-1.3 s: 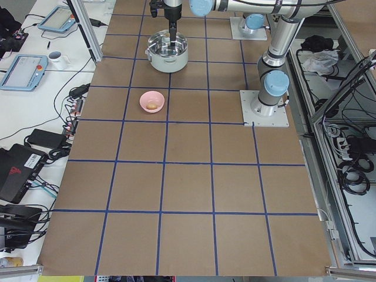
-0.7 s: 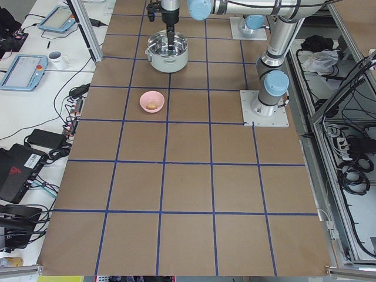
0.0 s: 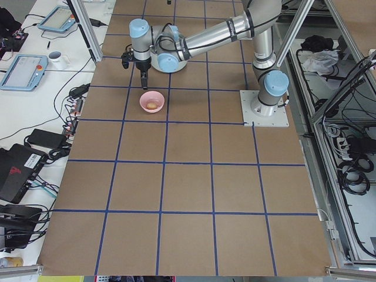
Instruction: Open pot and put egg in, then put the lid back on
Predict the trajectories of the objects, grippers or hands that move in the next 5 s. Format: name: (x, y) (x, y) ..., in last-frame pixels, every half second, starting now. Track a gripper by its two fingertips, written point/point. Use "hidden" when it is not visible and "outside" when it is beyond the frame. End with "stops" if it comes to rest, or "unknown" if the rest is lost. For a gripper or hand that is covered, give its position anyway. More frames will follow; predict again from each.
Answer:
brown egg: (152, 106) (152, 106) (152, 106) (152, 106) (152, 106) (152, 106) (152, 106) (152, 106) (152, 106) (152, 106) (151, 97)
glass pot lid: (167, 43) (167, 43) (167, 43) (167, 43) (167, 43) (168, 43) (168, 39) (169, 36) (171, 19) hidden hidden
robot's left gripper: (146, 89)/(146, 77) (142, 99)/(143, 88) (147, 108)/(148, 96) (151, 109)/(152, 97) (151, 107)/(153, 95) (151, 109)/(153, 97) (151, 110)/(153, 97) (152, 110)/(153, 98) (153, 110)/(153, 101) (153, 109)/(153, 103) (151, 106)/(152, 100)
robot's right gripper: (169, 4)/outside (166, 24)/(163, 16) (167, 36)/(164, 28) (168, 40)/(165, 32) (169, 43)/(165, 35) (171, 44)/(168, 37) (171, 42)/(168, 38) (172, 34)/(170, 30) (173, 11)/(172, 6) outside outside

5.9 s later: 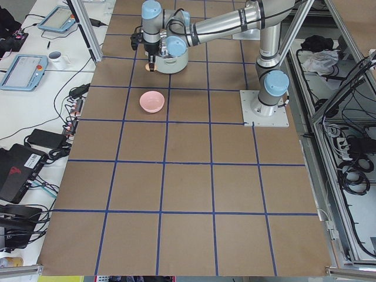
brown egg: (150, 67) (156, 63) (162, 59) (168, 55) stops
glass pot lid: hidden hidden hidden hidden hidden hidden (170, 9) (169, 19) (168, 34) (168, 38) (168, 41)
robot's left gripper: (152, 66)/(153, 60) (162, 48)/(162, 43) (167, 54)/(167, 49) (167, 57)/(168, 52) (166, 51)/(167, 41) (168, 42)/(168, 31) (168, 42)/(166, 30) (180, 44)/(178, 32) (183, 43)/(182, 31) stops
robot's right gripper: outside outside outside outside outside outside outside (172, 18)/(169, 14) (171, 32)/(167, 29) (171, 37)/(167, 33) (172, 38)/(168, 34)

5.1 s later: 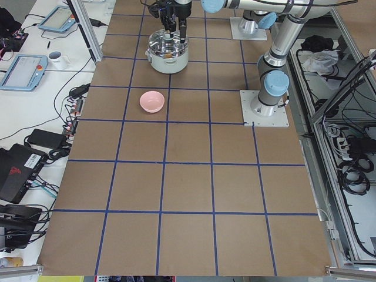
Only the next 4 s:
robot's right gripper: (172, 38)/(168, 35) (172, 40)/(168, 36) (172, 41)/(168, 37) (173, 41)/(168, 38) (175, 37)/(167, 31) (174, 12)/(168, 6) outside outside outside

